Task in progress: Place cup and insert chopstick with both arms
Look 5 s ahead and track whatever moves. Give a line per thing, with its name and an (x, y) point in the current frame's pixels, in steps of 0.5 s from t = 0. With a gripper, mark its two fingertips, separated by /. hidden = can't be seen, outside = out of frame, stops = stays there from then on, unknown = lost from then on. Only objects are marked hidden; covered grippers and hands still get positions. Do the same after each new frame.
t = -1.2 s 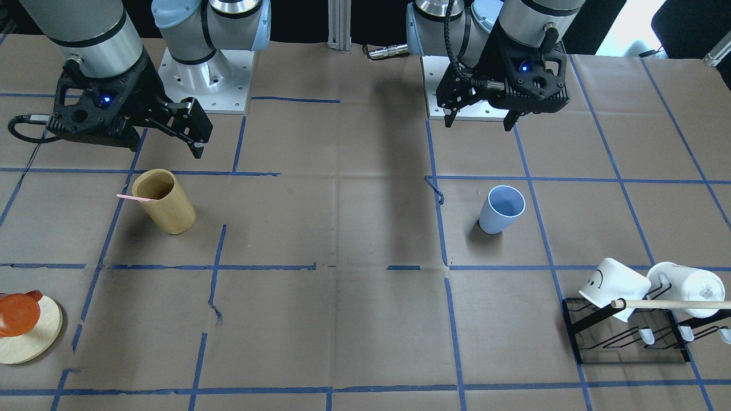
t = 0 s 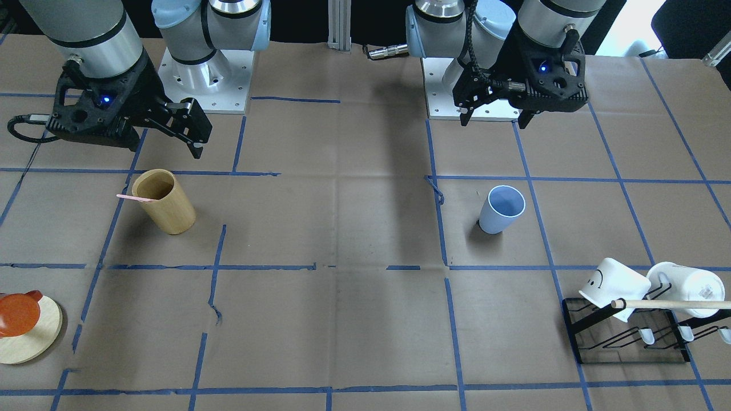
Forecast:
light blue cup: (501, 209) (501, 209) (501, 209) (501, 209) (501, 209) (458, 225) (411, 242) (370, 254) (348, 248) (342, 247) (339, 248)
pink chopstick: (145, 201) (145, 201) (145, 201) (145, 201) (145, 201) (135, 187) (125, 171) (115, 154) (112, 132) (130, 137) (156, 149)
robot's left gripper: (517, 126)/(464, 123) (531, 147)/(483, 144) (520, 180)/(478, 177) (507, 203)/(469, 199) (491, 209)/(474, 207) (478, 212)/(476, 211) (413, 229)/(411, 229) (350, 250)/(348, 250) (332, 243)/(329, 244) (328, 244)/(321, 246) (347, 240)/(309, 244)
robot's right gripper: (198, 153)/(140, 146) (172, 158)/(115, 151) (130, 177)/(73, 173) (139, 198)/(89, 193) (147, 200)/(102, 195) (133, 199)/(121, 198) (116, 188)/(112, 188) (81, 138)/(77, 138) (80, 122)/(75, 121) (85, 126)/(81, 125) (121, 137)/(117, 137)

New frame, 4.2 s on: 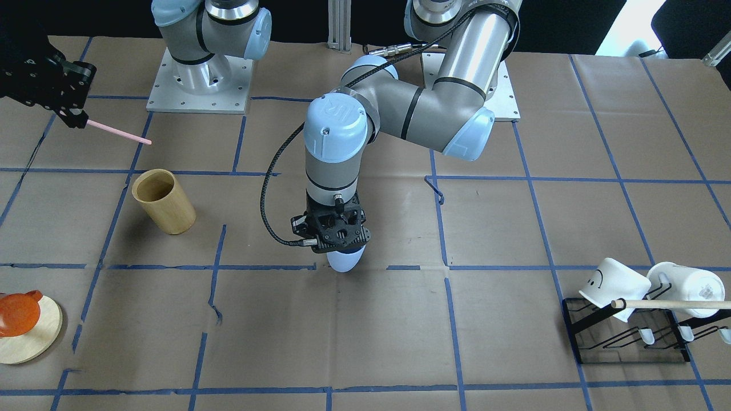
pink chopstick: (115, 130) (142, 142) (168, 154) (194, 166) hidden hidden hidden hidden hidden hidden (327, 259)
robot's left gripper: (329, 243)/(326, 243) (333, 244)/(315, 247) (368, 234)/(321, 238) (444, 196)/(392, 195) (509, 146)/(456, 141) (518, 140)/(465, 135) (517, 142)/(464, 138) (520, 145)/(467, 143) (519, 148)/(465, 144) (517, 152)/(463, 149) (515, 136)/(462, 134)
robot's right gripper: (83, 122)/(79, 122) (94, 131)/(90, 131) (139, 143)/(135, 142) (176, 163)/(172, 163) (246, 188)/(242, 187) (323, 214)/(319, 212) (323, 235)/(320, 234) (324, 250)/(321, 249) (326, 250)/(321, 249) (325, 256)/(296, 250) (272, 218)/(212, 209)

